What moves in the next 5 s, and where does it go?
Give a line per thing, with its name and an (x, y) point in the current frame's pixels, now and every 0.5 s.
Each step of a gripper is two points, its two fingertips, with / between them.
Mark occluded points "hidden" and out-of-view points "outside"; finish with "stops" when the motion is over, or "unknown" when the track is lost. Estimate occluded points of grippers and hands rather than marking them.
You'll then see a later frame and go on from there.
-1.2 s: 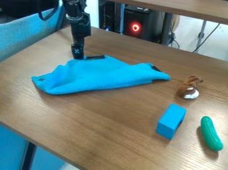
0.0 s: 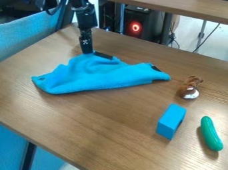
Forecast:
black robot gripper: (88, 54)/(89, 52) (87, 50)/(89, 49) (92, 53)/(94, 50) (97, 60)/(99, 54) (98, 57)/(100, 51) (99, 55)/(100, 49) (100, 56)/(100, 50) (100, 58)/(100, 52) (101, 59)/(100, 53) (101, 61)/(100, 56) (101, 62)/(100, 60)

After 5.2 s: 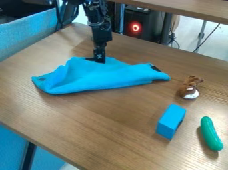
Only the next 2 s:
blue cloth: (97, 76) (97, 75) (97, 74) (99, 76) (102, 83)
black robot gripper: (100, 63)/(100, 61) (99, 60)/(100, 58) (98, 56)/(99, 55) (97, 71)/(99, 69) (95, 97)/(97, 95)

